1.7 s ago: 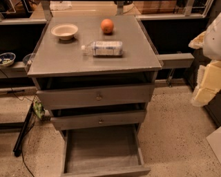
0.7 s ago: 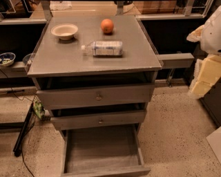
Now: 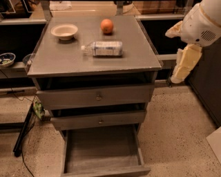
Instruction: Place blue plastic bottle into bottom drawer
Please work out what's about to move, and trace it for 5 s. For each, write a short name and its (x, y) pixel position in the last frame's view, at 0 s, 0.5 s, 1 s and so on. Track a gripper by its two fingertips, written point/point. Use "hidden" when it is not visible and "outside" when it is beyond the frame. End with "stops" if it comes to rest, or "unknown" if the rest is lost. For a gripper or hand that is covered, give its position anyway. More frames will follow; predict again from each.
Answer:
robot gripper with yellow fingers: (174, 81)/(166, 35) (166, 75)/(157, 32) (157, 69)/(147, 29) (148, 60)/(137, 24) (142, 58)/(131, 23) (138, 57)/(128, 22) (136, 56)/(126, 21) (126, 52)/(116, 18) (127, 53)/(117, 19) (121, 53)/(112, 19) (118, 54)/(108, 22)

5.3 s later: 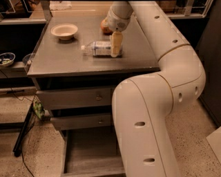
robot gripper with yellow fingers: (114, 56)/(104, 26) (114, 58)/(104, 29) (112, 58)/(103, 29) (112, 59)/(103, 30) (111, 60)/(103, 30) (111, 62)/(102, 33) (110, 64)/(101, 35) (107, 61)/(102, 40) (106, 57)/(103, 43) (106, 57)/(103, 43) (108, 54)/(105, 40)

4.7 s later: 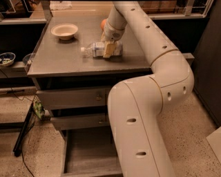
clear plastic bottle with blue label: (103, 49) (106, 45) (110, 40) (113, 38) (113, 41) (113, 43) (113, 48) (115, 58) (116, 75) (115, 78) (115, 84)
robot gripper with yellow fingers: (106, 57)/(103, 43) (110, 53)/(107, 38) (113, 49)/(110, 34) (115, 47)/(112, 31) (116, 51)/(112, 34) (115, 53)/(112, 36) (116, 58)/(113, 40) (117, 68)/(114, 49) (118, 86)/(114, 65) (117, 89)/(114, 68) (116, 95)/(113, 75)

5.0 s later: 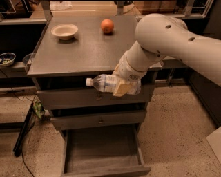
clear plastic bottle with blue label: (115, 84) (114, 89) (114, 91) (110, 107) (107, 117) (106, 123) (108, 128) (113, 133) (114, 134) (114, 136) (114, 139)
robot gripper with yellow fingers: (116, 95)/(113, 75) (116, 100)/(113, 80) (116, 101)/(112, 82) (110, 118)/(109, 98) (108, 128)/(106, 108) (107, 134)/(106, 115) (108, 139)/(107, 120) (113, 142)/(113, 125) (113, 143)/(113, 127) (113, 145)/(114, 129) (113, 148)/(114, 132)

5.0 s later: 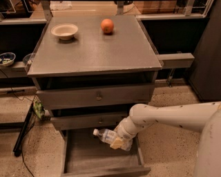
clear plastic bottle with blue label: (114, 139) (112, 140) (112, 142) (112, 143) (111, 143) (109, 143) (110, 144) (111, 145) (111, 146) (112, 148) (113, 149)
robot gripper with yellow fingers: (113, 148)/(114, 132) (111, 148)/(113, 133) (111, 149)/(112, 135) (110, 149)/(112, 136) (110, 150)/(112, 137) (107, 150)/(110, 137) (108, 150)/(111, 138) (109, 151)/(112, 139) (109, 152)/(113, 141) (110, 154)/(113, 143) (110, 154)/(114, 144)

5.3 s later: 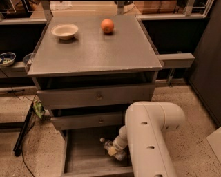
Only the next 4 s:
robot gripper with yellow fingers: (110, 154)/(114, 144) (110, 153)/(115, 144) (110, 153)/(115, 143) (111, 153)/(116, 144) (111, 153)/(116, 145) (111, 155)/(117, 146) stops

